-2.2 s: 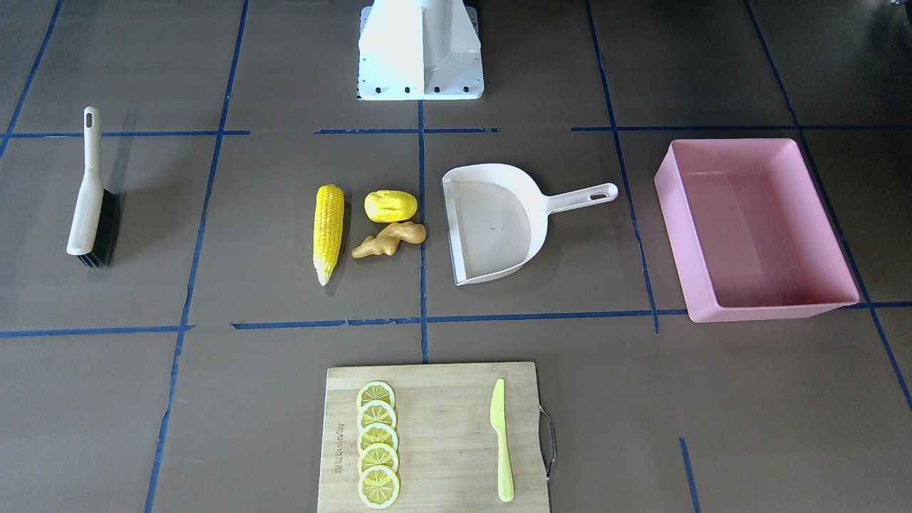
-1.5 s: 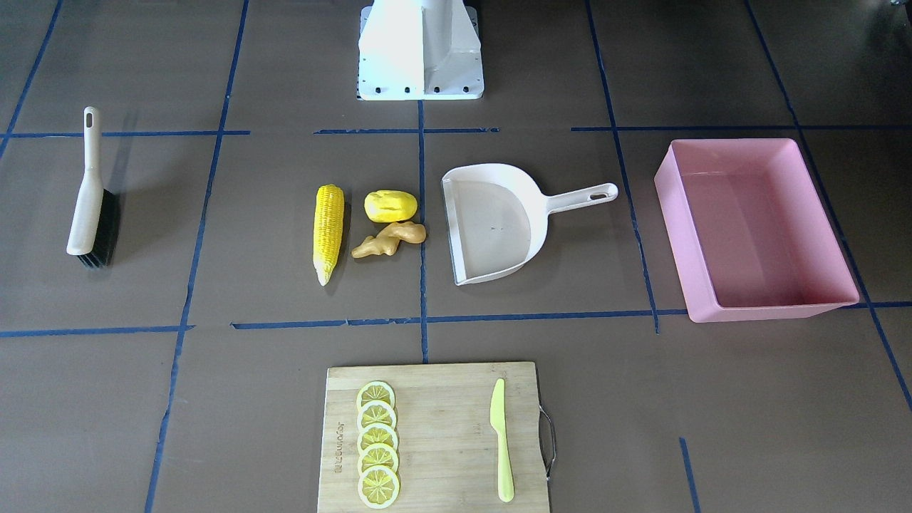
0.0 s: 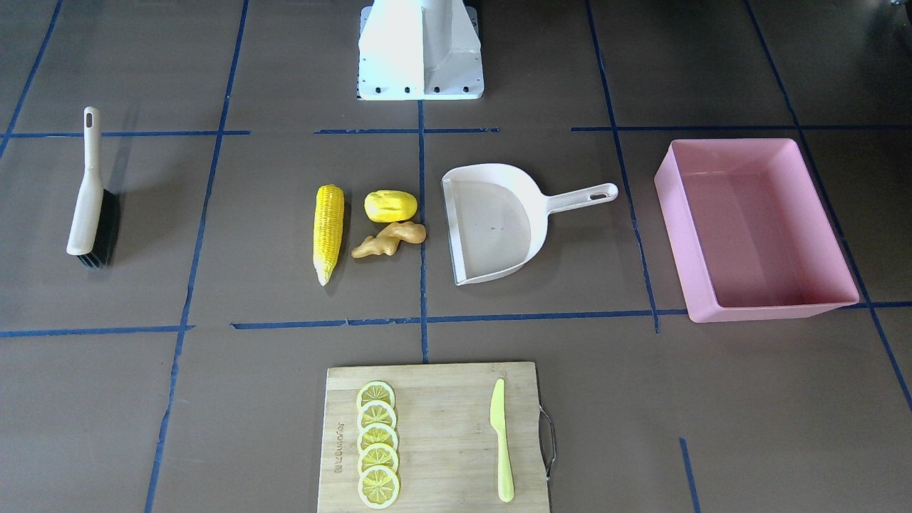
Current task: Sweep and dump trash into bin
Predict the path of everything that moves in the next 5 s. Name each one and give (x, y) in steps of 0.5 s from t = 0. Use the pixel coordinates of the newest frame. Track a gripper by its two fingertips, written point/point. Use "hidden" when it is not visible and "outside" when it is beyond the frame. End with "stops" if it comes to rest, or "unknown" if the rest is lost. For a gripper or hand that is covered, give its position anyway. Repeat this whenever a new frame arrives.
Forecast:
robot's left gripper: outside outside outside/(854, 178) (872, 207)/(818, 174) (859, 206)/(807, 171) (859, 207)/(807, 172) (859, 207)/(807, 172) (859, 207)/(807, 172) (860, 207)/(807, 172) (840, 203)/(789, 165) (750, 201)/(708, 156)
robot's right gripper: outside outside outside outside (41, 150)/outside (96, 163)/(47, 165) (123, 163)/(76, 164) (125, 163)/(82, 163) (114, 165)/(100, 165) (117, 161)/(104, 161) (122, 156)/(109, 157)

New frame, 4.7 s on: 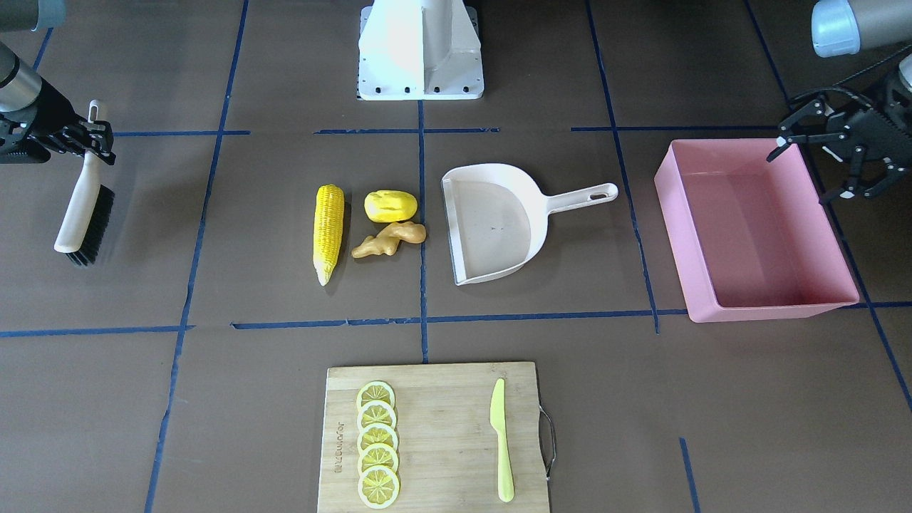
white hand brush with black bristles: (86, 201) (105, 201) (124, 202) (140, 202) (149, 202) (158, 201) (166, 200) (173, 199) (180, 197) (202, 193) (230, 189)
robot's left gripper: (807, 202)/(759, 161) (702, 199)/(667, 152) (621, 199)/(603, 153) (596, 219)/(583, 176) (580, 218)/(569, 176) (574, 219)/(563, 178) (572, 213)/(567, 193) (575, 213)/(571, 199) (578, 214)/(574, 199) (574, 205)/(571, 191) (568, 206)/(565, 192)
robot's right gripper: (116, 159)/(103, 160) (134, 156)/(120, 157) (158, 160)/(144, 160) (170, 157)/(156, 157) (176, 157)/(162, 157) (185, 156)/(170, 156) (188, 156)/(173, 156) (192, 155)/(178, 155) (202, 153)/(188, 153) (222, 147)/(208, 148) (251, 141)/(237, 142)

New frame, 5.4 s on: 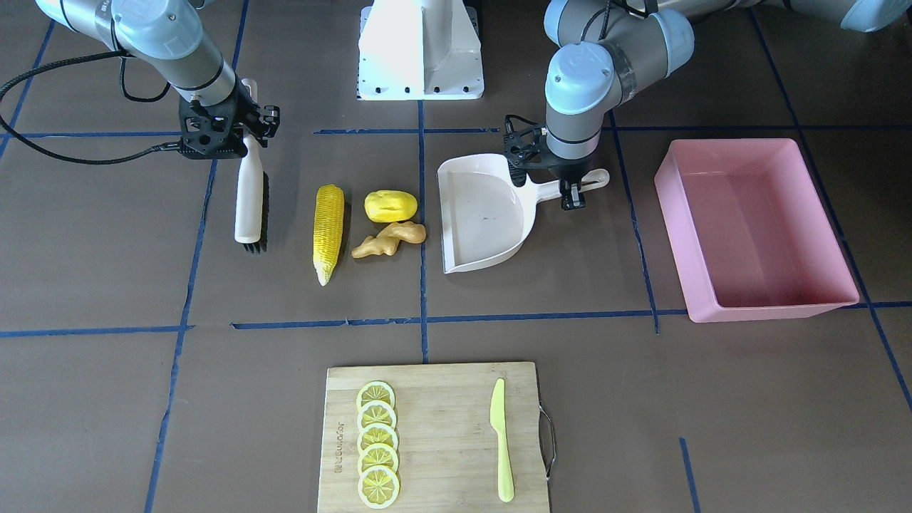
white hand brush with black bristles: (252, 185) (284, 191) (315, 197) (347, 199) (379, 197) (404, 195) (410, 193) (416, 192) (403, 190) (372, 191) (337, 194)
white dustpan: (493, 209) (491, 209) (488, 208) (487, 208) (485, 208) (484, 207) (481, 205) (479, 202) (470, 199) (465, 196) (475, 193)
yellow corn cob: (328, 232) (339, 231) (351, 230) (373, 228) (405, 227) (431, 223) (443, 217) (455, 210) (455, 204) (453, 200) (463, 199)
yellow oval toy potato: (390, 207) (392, 206) (394, 205) (410, 203) (441, 197) (466, 194) (475, 192) (484, 191) (484, 189) (483, 185) (494, 183)
tan ginger root: (389, 239) (395, 239) (400, 239) (414, 240) (436, 241) (455, 241) (466, 238) (476, 235) (477, 232) (478, 229) (492, 229)
robot's left gripper: (568, 206)/(565, 192) (566, 205)/(563, 191) (563, 204)/(560, 190) (561, 203)/(558, 189) (560, 203)/(557, 189) (555, 199)/(552, 185) (553, 198)/(550, 184) (551, 199)/(548, 185) (543, 202)/(540, 188) (536, 200)/(533, 186) (550, 200)/(546, 185)
robot's right gripper: (267, 139)/(253, 139) (287, 144)/(273, 145) (319, 154)/(305, 155) (352, 154)/(339, 156) (384, 149)/(371, 151) (421, 147)/(409, 149) (431, 141)/(419, 144) (420, 142)/(407, 145) (407, 145)/(394, 147) (370, 147)/(355, 149) (322, 148)/(307, 150)

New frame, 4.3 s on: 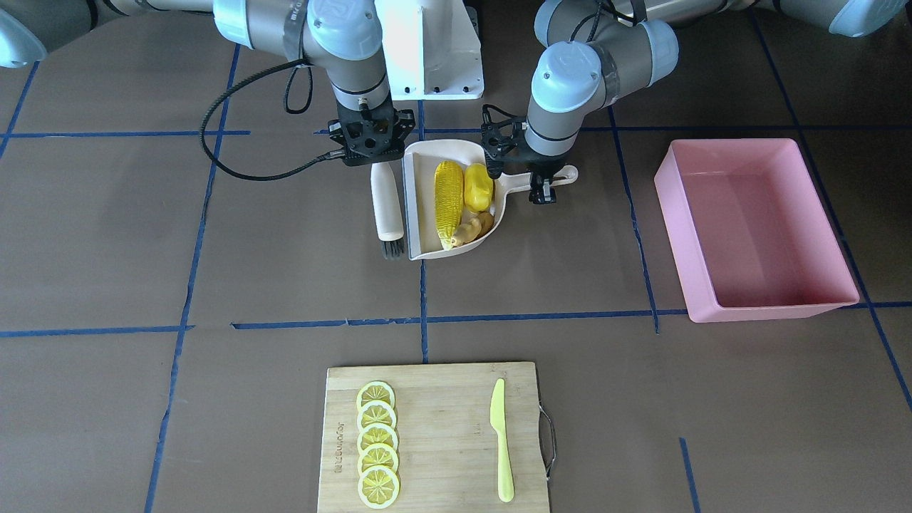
white hand brush with black bristles: (386, 190) (351, 193) (316, 196) (291, 202) (273, 208) (255, 215) (184, 219) (113, 222) (55, 225) (39, 227) (37, 226)
white dustpan: (462, 197) (471, 194) (480, 192) (540, 189) (651, 186) (760, 182) (803, 182) (846, 182) (883, 183) (900, 185) (899, 187)
yellow corn cob: (449, 201) (459, 200) (468, 199) (533, 195) (651, 189) (769, 184) (811, 181) (854, 179) (891, 181) (898, 200) (814, 223)
yellow oval toy potato: (479, 187) (490, 184) (501, 181) (561, 174) (670, 162) (779, 151) (821, 149) (863, 147) (899, 148) (900, 161) (811, 173)
tan ginger root: (472, 229) (486, 229) (500, 228) (574, 225) (706, 218) (836, 211) hidden hidden hidden hidden hidden
robot's left gripper: (536, 199)/(533, 185) (542, 201)/(539, 186) (567, 193)/(562, 177) (633, 169)/(625, 153) (742, 160)/(730, 143) (823, 150)/(808, 134) (876, 139)/(861, 123) outside/(904, 124) outside outside outside
robot's right gripper: (388, 145)/(374, 148) (339, 148)/(324, 150) (310, 152)/(294, 154) (297, 158)/(281, 160) (285, 164)/(268, 165) (274, 168)/(257, 169) (184, 168)/(166, 171) (101, 171)/(82, 174) (81, 172)/(62, 175) (71, 171)/(52, 173) (66, 169)/(47, 171)

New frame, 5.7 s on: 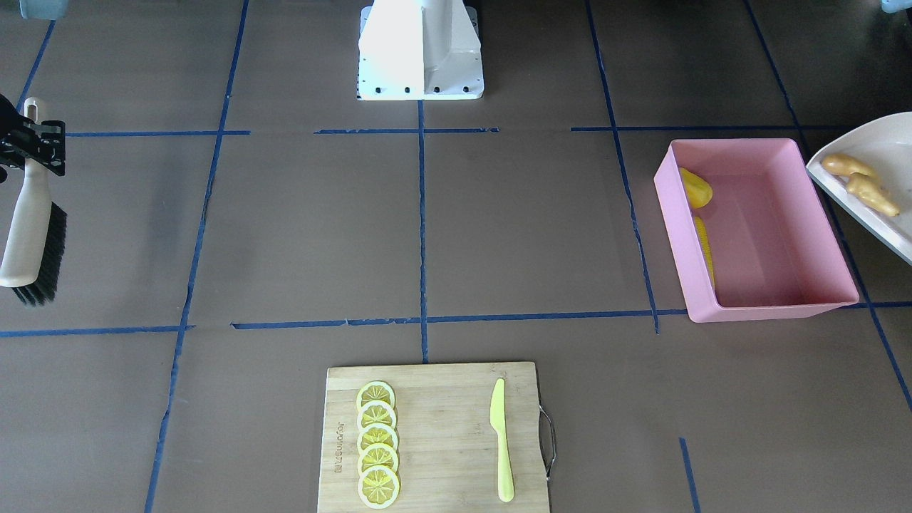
white hand brush with black bristles: (33, 225) (32, 224) (30, 223) (27, 221) (21, 219) (16, 217) (30, 225) (43, 233) (53, 234) (60, 230) (67, 226)
white dustpan: (898, 188) (899, 194) (900, 201) (890, 207) (870, 212) (850, 218) (765, 212) (680, 206) (632, 203) (616, 201) (600, 200)
tan ginger root: (861, 184) (856, 191) (850, 199) (824, 209) (778, 221) (732, 234) stops
robot's left gripper: outside outside outside outside outside outside (865, 182)/(850, 166) (758, 182)/(746, 166) (719, 181)/(709, 165) (700, 181)/(691, 165) (690, 180)/(681, 164)
robot's right gripper: (66, 169)/(47, 172) (64, 169)/(46, 172) (62, 168)/(43, 171) (60, 168)/(42, 171) (56, 167)/(38, 170) (44, 164)/(26, 166) (53, 170)/(37, 172) (72, 187)/(58, 187) (89, 188)/(75, 188) (94, 181)/(80, 182) (104, 180)/(75, 181)

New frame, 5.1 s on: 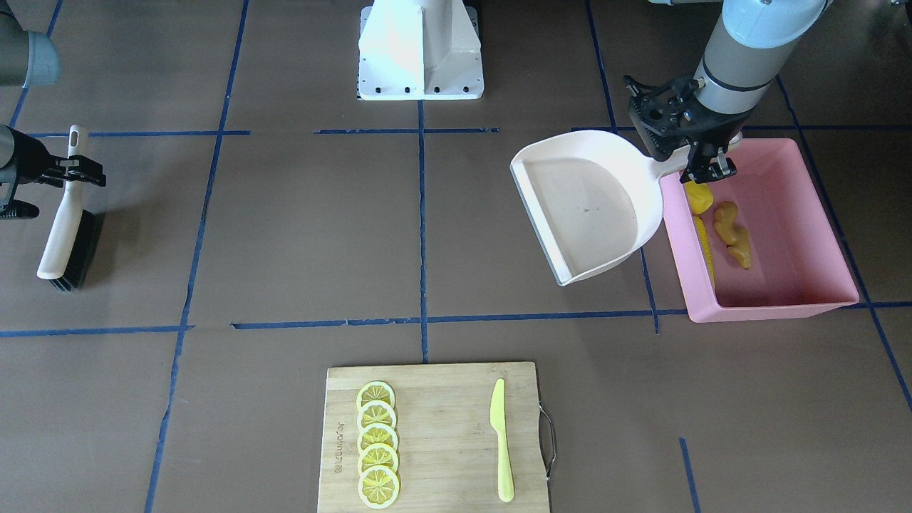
white dustpan: (596, 200) (563, 201) (531, 203) (511, 213) (503, 218) (498, 220) stops
robot's left gripper: (685, 181)/(676, 165) (639, 201)/(631, 186) (605, 198)/(600, 183) (590, 215)/(587, 200) (571, 221)/(569, 207) (566, 228)/(562, 203) (577, 234)/(570, 192) (582, 227)/(570, 186) (624, 228)/(592, 191) (750, 237)/(691, 213) (903, 245)/(836, 236)
robot's right gripper: (108, 180)/(71, 181) (100, 183)/(50, 186) (56, 192)/(3, 194) (29, 197)/outside (27, 198)/outside (28, 198)/outside (28, 198)/outside (28, 198)/outside (19, 201)/outside (15, 207)/outside (14, 224)/outside

